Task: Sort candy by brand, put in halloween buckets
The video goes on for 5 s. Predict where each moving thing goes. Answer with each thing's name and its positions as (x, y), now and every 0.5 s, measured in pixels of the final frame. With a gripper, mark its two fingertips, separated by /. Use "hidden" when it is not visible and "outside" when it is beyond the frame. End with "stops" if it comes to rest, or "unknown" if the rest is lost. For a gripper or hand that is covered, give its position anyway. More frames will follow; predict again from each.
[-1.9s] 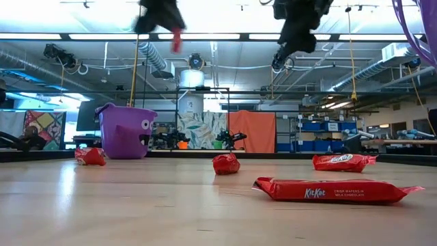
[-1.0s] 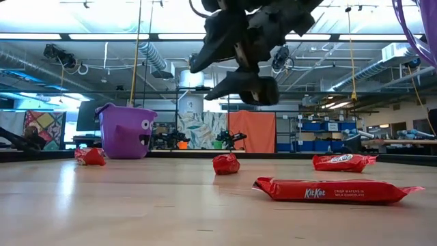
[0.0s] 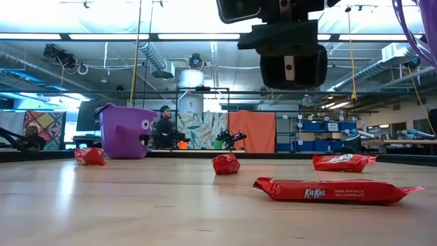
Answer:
robot's left gripper: outside outside outside outside outside outside outside outside outside outside (173, 8)/outside
robot's right gripper: outside/(249, 43) outside outside outside outside outside outside outside (367, 98)/(365, 100) (345, 123)/(353, 135) (346, 152)/(347, 156)

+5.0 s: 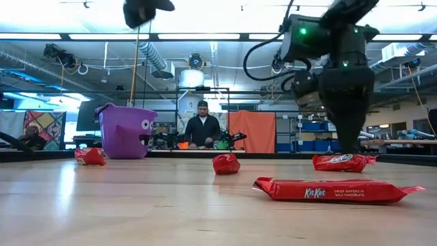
red KitKat bar: (343, 163) (302, 130) (260, 97) (231, 74) (218, 69) (199, 71) hidden hidden hidden hidden hidden
robot's left gripper: (173, 8)/outside (209, 42)/(211, 22) (213, 63)/(216, 44) (212, 68)/(217, 47) (216, 63)/(217, 61) (188, 59)/(188, 59) (92, 12)/(92, 12) outside outside outside outside
robot's right gripper: (346, 152)/(347, 156) (351, 168)/(352, 171) (257, 107)/(259, 111) (225, 69)/(227, 73) (223, 66)/(225, 70) (234, 84)/(239, 90) (251, 139)/(257, 146) (213, 156)/(219, 163) (187, 123)/(192, 135) (168, 80)/(170, 93) (109, 64)/(114, 79)

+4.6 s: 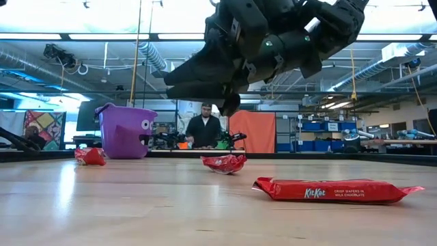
red KitKat bar: (90, 156) (90, 156) (90, 156) (90, 156) (84, 156) (90, 126) (101, 22) hidden hidden (71, 1) hidden
robot's right gripper: (168, 81)/(170, 94) (92, 75)/(100, 90) (95, 154)/(111, 157) (98, 140)/(109, 143) (84, 158)/(96, 160) (97, 130)/(99, 131) (119, 28)/(119, 29) outside outside (136, 7)/(138, 18) (184, 98)/(187, 108)

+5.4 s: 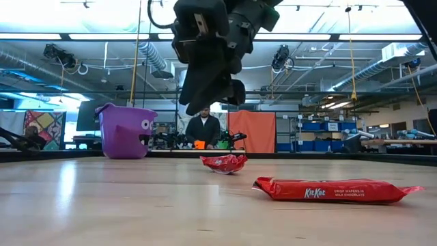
red KitKat bar: (224, 163) (223, 163) (222, 164) (206, 153) (173, 123) hidden hidden hidden hidden hidden hidden
robot's right gripper: (185, 100)/(191, 111) (216, 121)/(227, 127) (226, 149)/(243, 154) (220, 168)/(231, 172) (122, 51)/(128, 59) outside outside outside outside (165, 79)/(176, 94) (193, 67)/(204, 93)

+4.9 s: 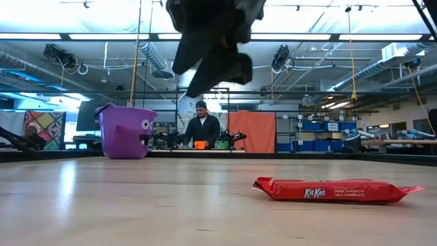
red KitKat bar: (336, 191) (336, 191) (336, 191) (296, 158) (256, 125) hidden hidden hidden hidden hidden hidden
robot's right gripper: (182, 69)/(194, 93) (263, 78)/(265, 105) (362, 139)/(330, 150) (373, 198)/(343, 186) (313, 171)/(313, 171) outside outside outside outside outside/(173, 13) outside/(173, 24)

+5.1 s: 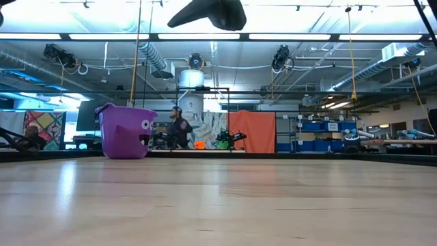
robot's left gripper: outside outside outside outside outside outside outside outside outside (132, 47)/(131, 47) (129, 54)/(129, 54)
robot's right gripper: outside/(173, 25) (180, 28)/(197, 49) (183, 33)/(188, 40) outside outside outside outside outside (304, 11)/(304, 11) (311, 17)/(311, 18) (323, 15)/(323, 15)

